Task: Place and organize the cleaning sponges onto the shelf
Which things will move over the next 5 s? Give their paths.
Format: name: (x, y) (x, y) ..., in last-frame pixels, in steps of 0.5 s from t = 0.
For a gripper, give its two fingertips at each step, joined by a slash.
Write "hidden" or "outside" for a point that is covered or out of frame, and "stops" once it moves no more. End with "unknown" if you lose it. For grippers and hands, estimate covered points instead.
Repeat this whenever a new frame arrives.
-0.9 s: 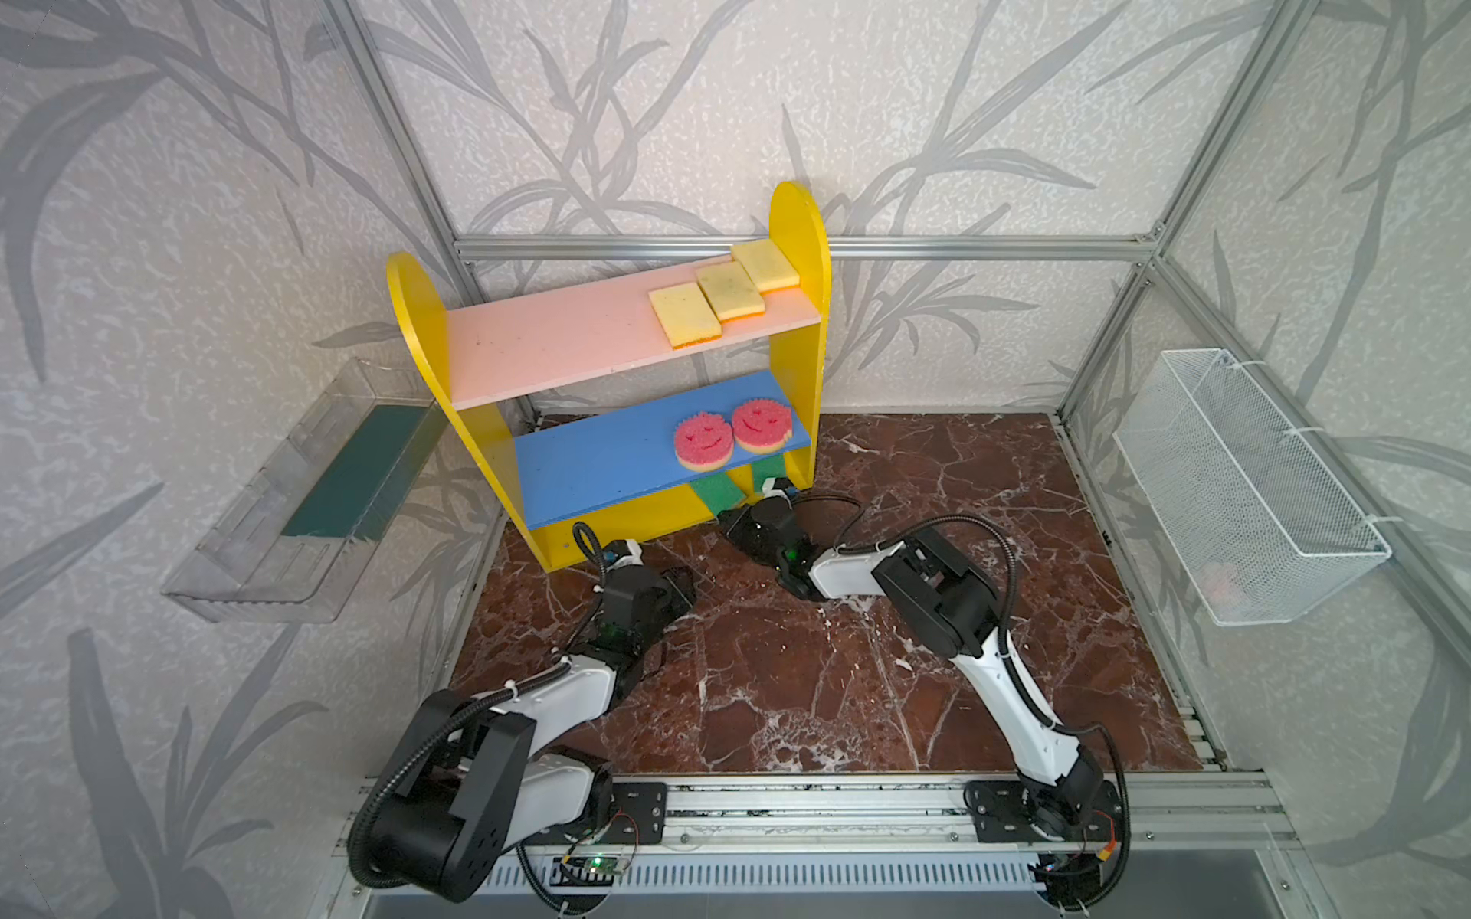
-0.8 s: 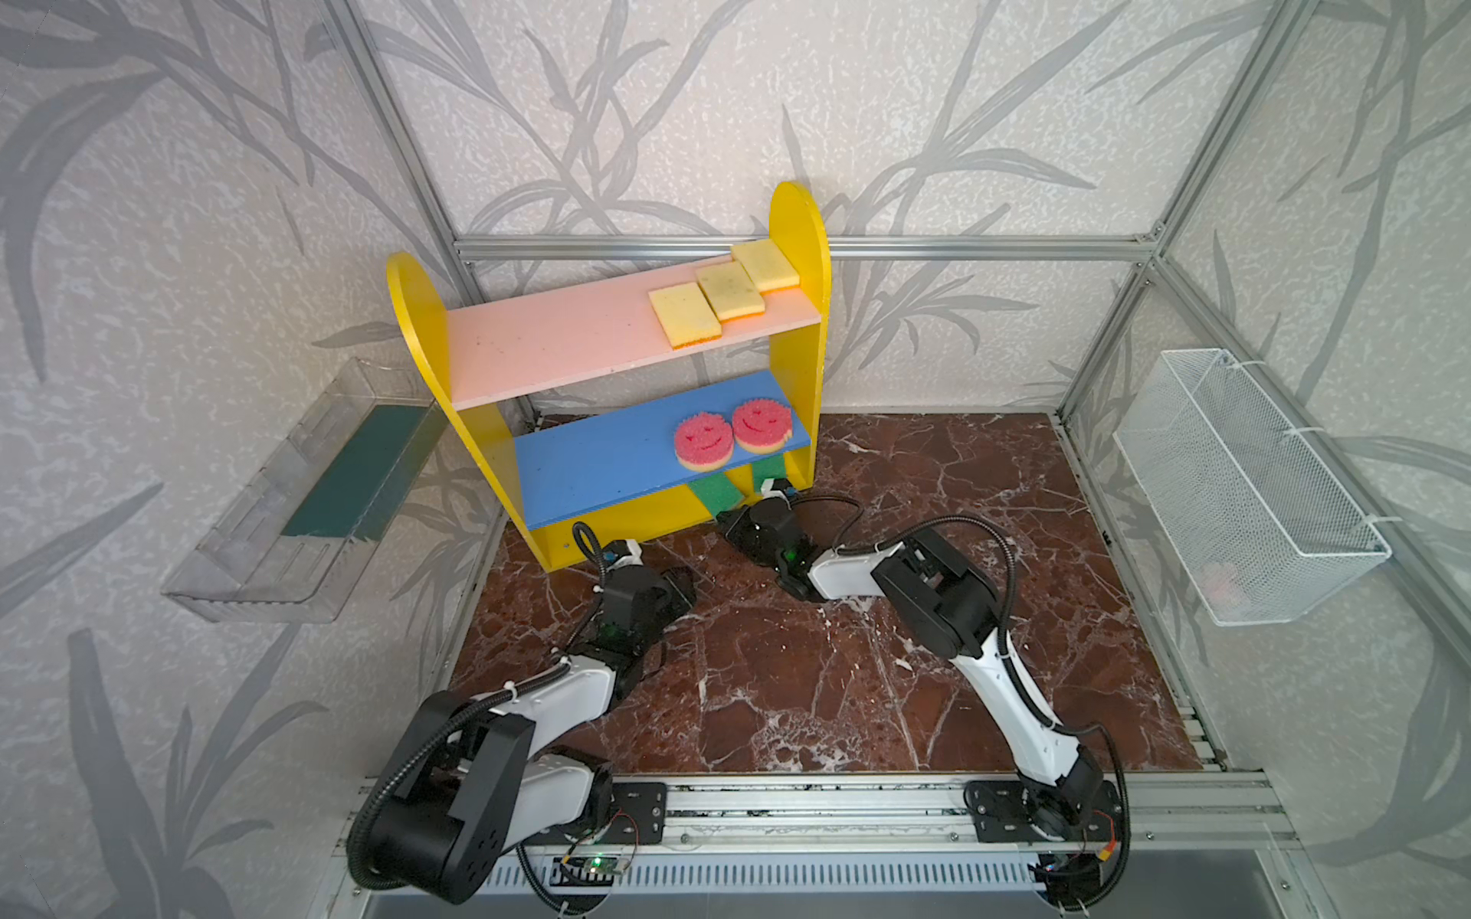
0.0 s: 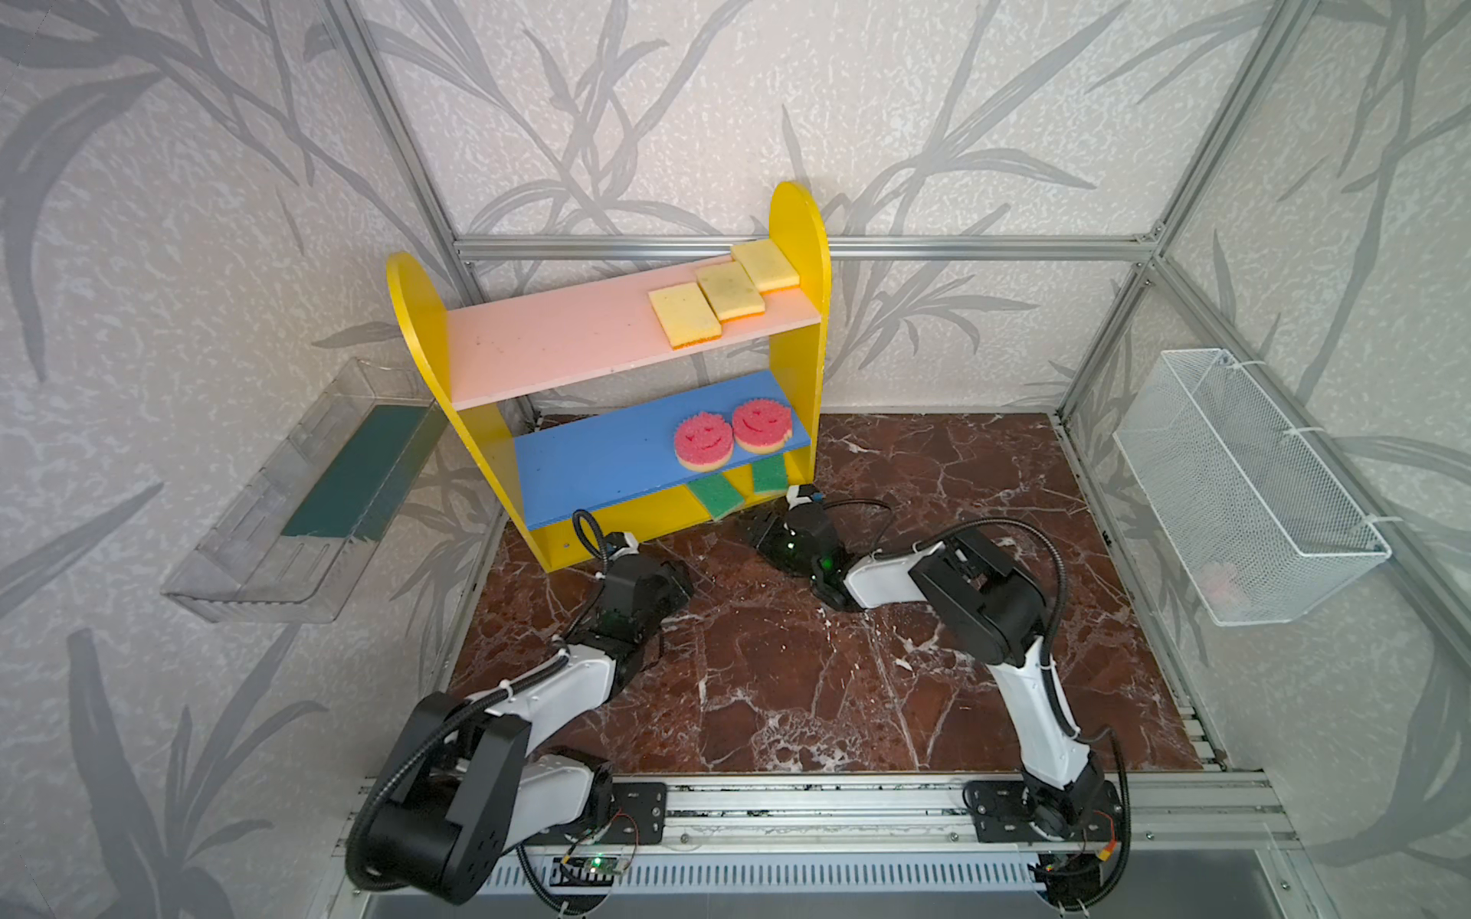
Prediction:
robot's left gripper: (662, 578)/(684, 565) (674, 553)/(679, 550) (671, 526)/(683, 516) (675, 517)/(680, 512) (680, 499)/(684, 494) (692, 496)/(701, 487) (681, 545)/(696, 528) (653, 540)/(675, 522) (640, 588)/(664, 571) (641, 603)/(666, 587) (637, 611)/(662, 594)
robot's right gripper: (737, 518)/(754, 533) (828, 528)/(843, 543) (854, 540)/(873, 547) (852, 553)/(866, 559) (850, 553)/(864, 559) (842, 550)/(861, 558) (774, 523)/(792, 534) (727, 503)/(741, 516) (723, 492)/(734, 505) (725, 495)/(731, 502) (727, 491)/(727, 492)

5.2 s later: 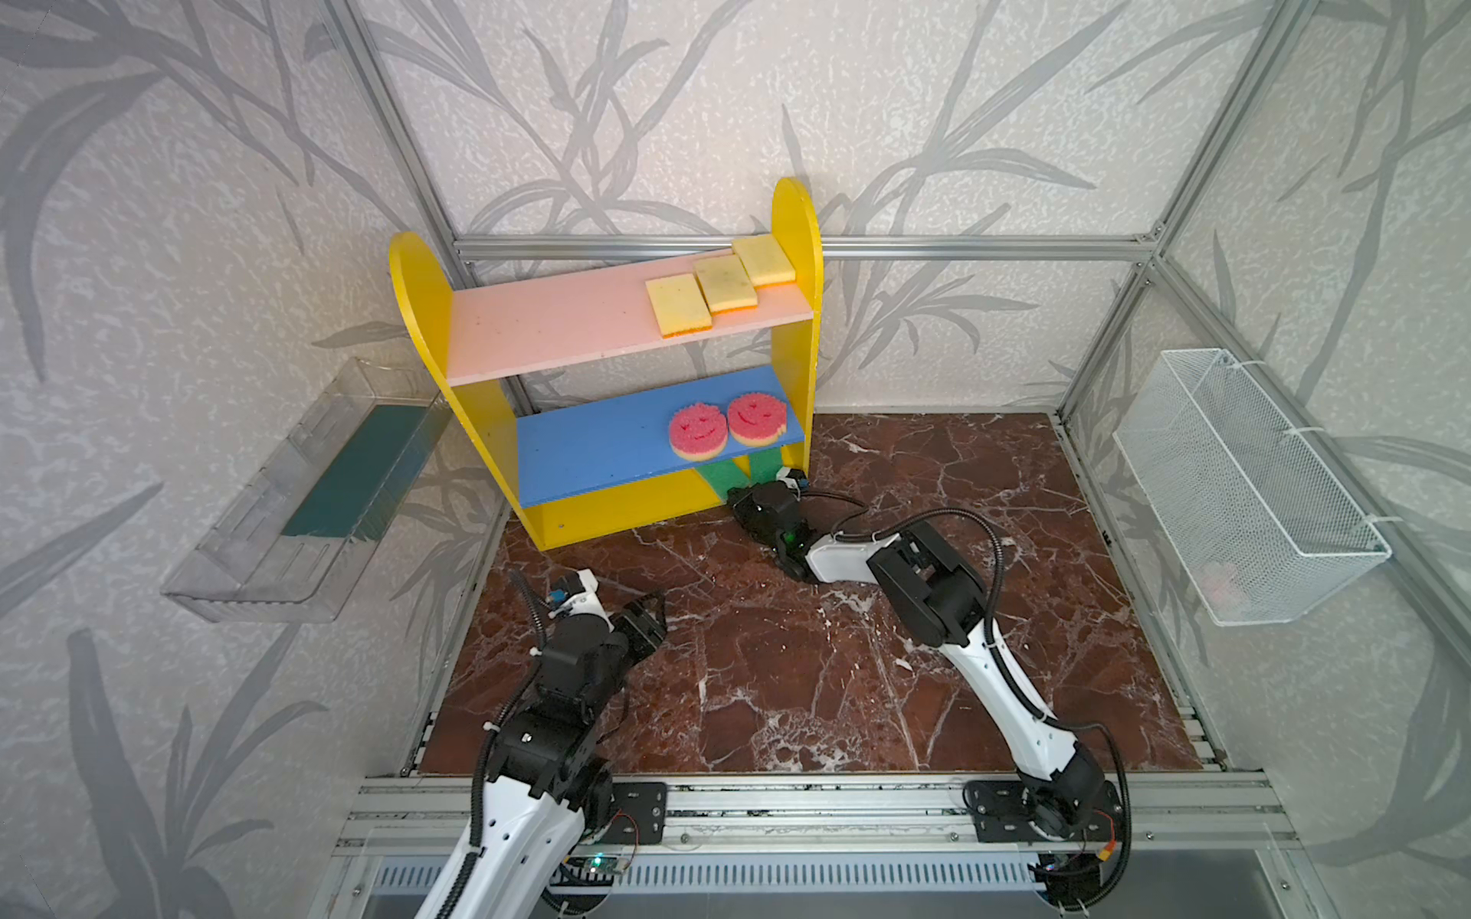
robot's left gripper: (638, 612)/(662, 596) (648, 617)/(673, 602) (649, 618)/(675, 603) (625, 613)/(663, 590) (594, 582)/(652, 553) (561, 545)/(620, 526) (559, 551)/(616, 536) (569, 543)/(625, 531) stops
robot's right gripper: (730, 490)/(731, 491) (742, 492)/(743, 493) (737, 477)/(745, 498) (748, 483)/(768, 507) (832, 495)/(877, 499) (948, 540)/(1009, 541) (949, 548)/(1007, 548) (960, 552)/(1019, 551) (947, 529)/(1002, 526) (944, 538)/(999, 533) (954, 539)/(1010, 538)

